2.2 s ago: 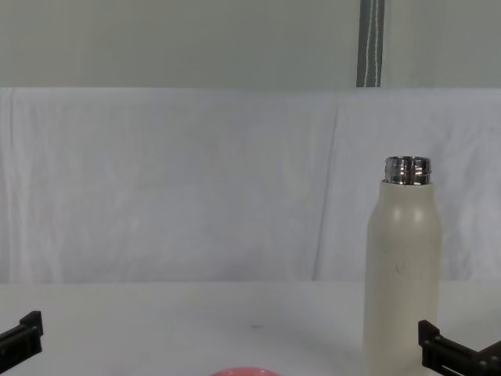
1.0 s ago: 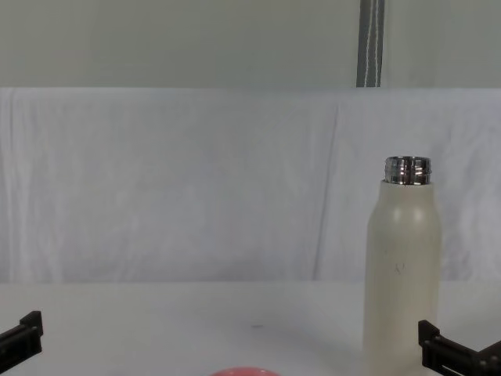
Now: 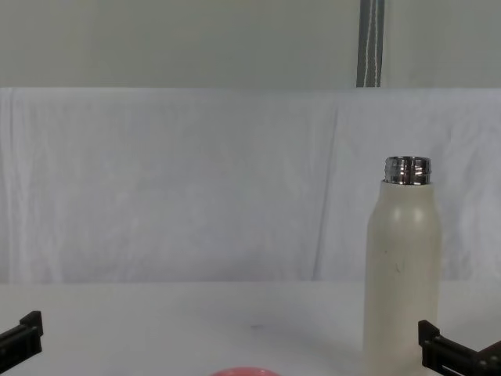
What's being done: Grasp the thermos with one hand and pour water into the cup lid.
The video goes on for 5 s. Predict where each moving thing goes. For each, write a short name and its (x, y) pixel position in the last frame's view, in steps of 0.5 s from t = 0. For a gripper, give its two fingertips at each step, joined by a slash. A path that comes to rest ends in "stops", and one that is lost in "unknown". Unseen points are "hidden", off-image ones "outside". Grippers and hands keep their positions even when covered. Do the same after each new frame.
robot's right gripper: (420, 321)/outside (420, 321)/outside (420, 321)/outside (423, 315)/(499, 309) (421, 301)/(493, 296) (403, 281)/(469, 277) (385, 281)/(447, 276) (376, 288)/(437, 283) (373, 296)/(433, 291) (366, 295)/(424, 289) (359, 294)/(417, 288)

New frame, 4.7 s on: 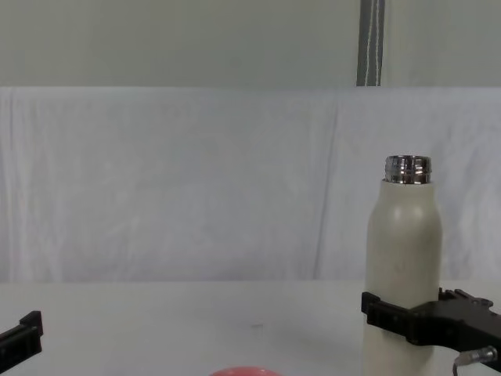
cream thermos bottle: (403, 280) (404, 280) (406, 276) (408, 273) (424, 260) (444, 244) (446, 248) (428, 276) (408, 313) (398, 317) (385, 307)
robot's right gripper: (362, 293)/(420, 288) (361, 293)/(416, 288) (362, 293)/(417, 288) (364, 288)/(419, 282) (379, 269)/(435, 253) (408, 270)/(466, 237) (415, 282)/(473, 234) (408, 312)/(459, 248) (404, 355)/(442, 279) (404, 352)/(438, 275) (390, 340)/(418, 260)

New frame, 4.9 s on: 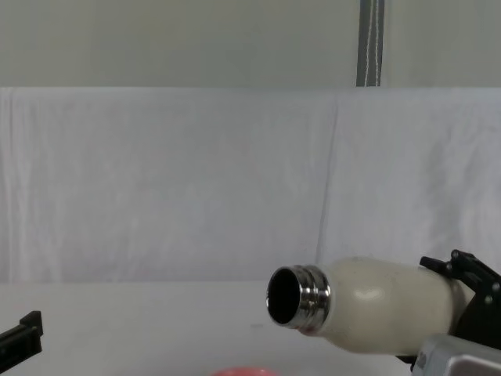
cream thermos bottle: (386, 308) (381, 306) (376, 304) (372, 301) (370, 300) (369, 300) stops
robot's right gripper: (392, 341)/(421, 261) (391, 334)/(415, 253) (387, 332)/(409, 252) (382, 326)/(401, 246) (382, 322)/(399, 243) (379, 322)/(396, 242) (377, 325)/(394, 245) stops

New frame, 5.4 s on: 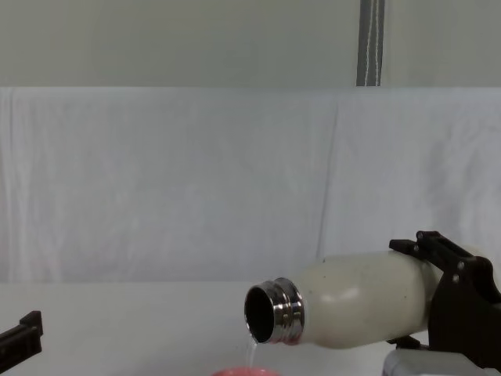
cream thermos bottle: (364, 299) (363, 300) (364, 302) (367, 294) (371, 285) (391, 271) (422, 254) (441, 247) (441, 256) (441, 265) (441, 269)
robot's right gripper: (376, 323)/(391, 244) (374, 324)/(390, 244) (376, 326)/(391, 246) (376, 327)/(393, 247) (376, 325)/(397, 246) (374, 302)/(415, 231) (388, 273)/(444, 236) (402, 266)/(456, 255) (404, 275)/(456, 271) (402, 284)/(454, 275) (401, 290)/(453, 280)

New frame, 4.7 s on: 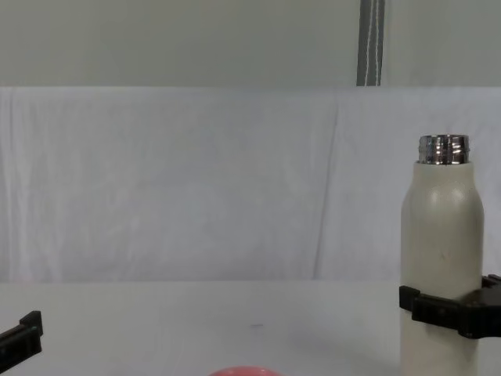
cream thermos bottle: (441, 269) (441, 270) (438, 271) (435, 275) (434, 277) (434, 279) (434, 280) (434, 280) (434, 280) (432, 281) (428, 282)
robot's right gripper: (399, 288)/(450, 277) (401, 285)/(453, 276) (396, 281)/(447, 274) (393, 289)/(444, 282) (391, 293)/(443, 286) (391, 294)/(442, 288) (390, 295)/(444, 287) (390, 295)/(444, 288) (393, 297)/(447, 289) (393, 311)/(447, 302) (394, 320)/(448, 311)

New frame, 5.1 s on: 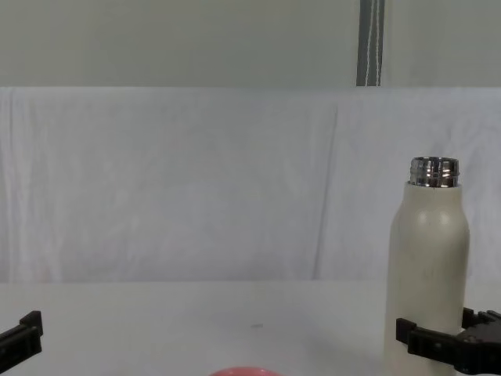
robot's right gripper: (395, 320)/(449, 311) (410, 321)/(464, 312) (434, 315)/(492, 305) (450, 282)/outside (446, 280)/outside (436, 292)/outside (419, 303)/(483, 291) (411, 310)/(474, 296) stops

